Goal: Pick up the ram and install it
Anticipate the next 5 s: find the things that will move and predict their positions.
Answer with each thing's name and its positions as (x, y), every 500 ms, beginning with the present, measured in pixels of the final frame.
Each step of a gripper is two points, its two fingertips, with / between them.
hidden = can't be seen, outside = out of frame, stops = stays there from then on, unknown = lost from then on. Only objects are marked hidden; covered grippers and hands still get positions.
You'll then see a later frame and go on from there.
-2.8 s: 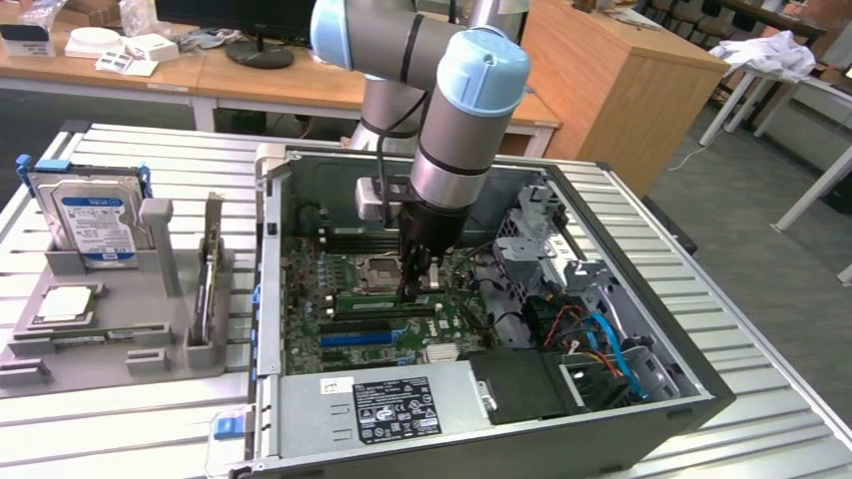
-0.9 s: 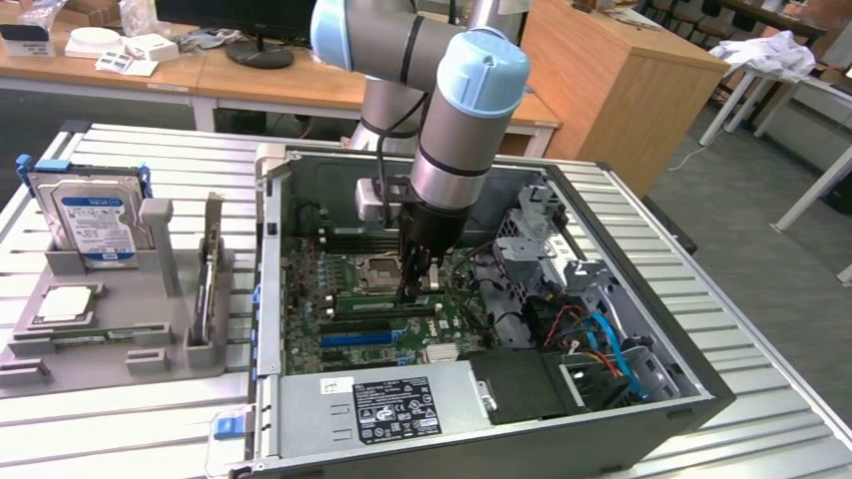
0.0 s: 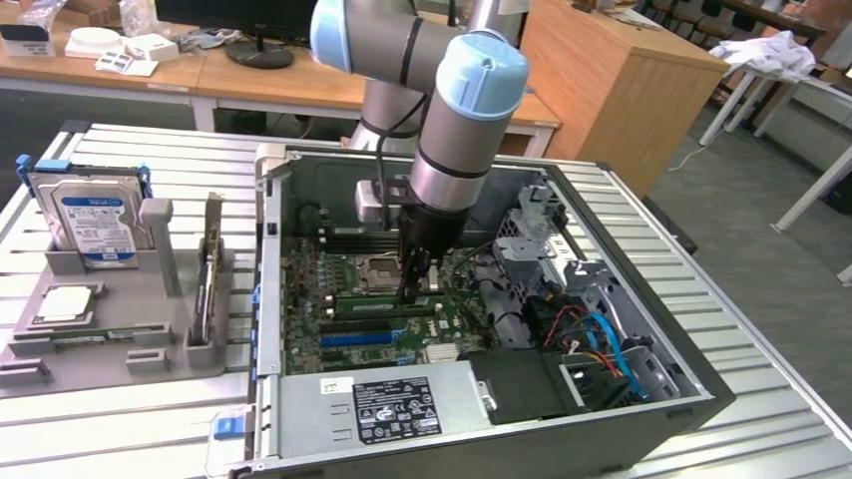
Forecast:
gripper: (404, 301)/(404, 302) (404, 301)/(404, 302) (404, 301)/(404, 302) (403, 299)/(405, 304) (402, 294)/(406, 310) (402, 294)/(406, 310) (403, 290)/(407, 307) (405, 284)/(409, 300) (407, 277)/(411, 294) (409, 271)/(413, 288) (410, 264)/(415, 281)

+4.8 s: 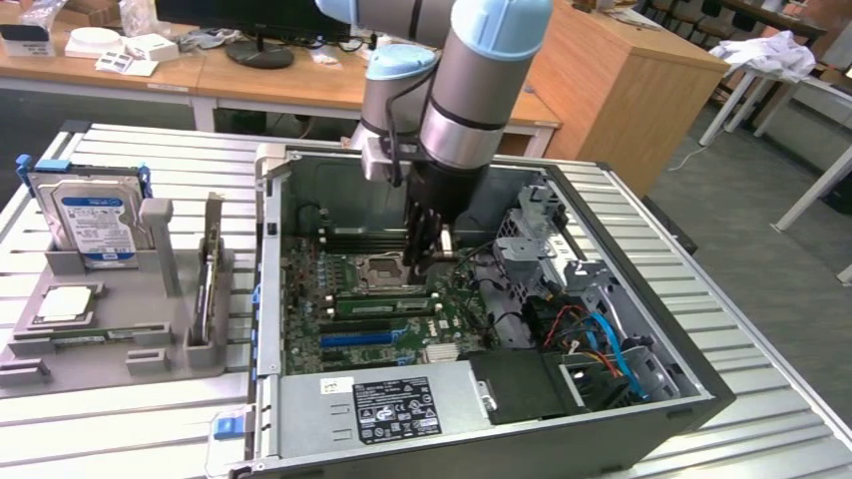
gripper: (410, 267)/(414, 283) (412, 259)/(417, 276) (414, 251)/(419, 267) (416, 245)/(421, 261) (417, 242)/(422, 258) (417, 242)/(422, 258) (417, 242)/(422, 258) (417, 242)/(422, 258) (419, 250)/(419, 251) stops

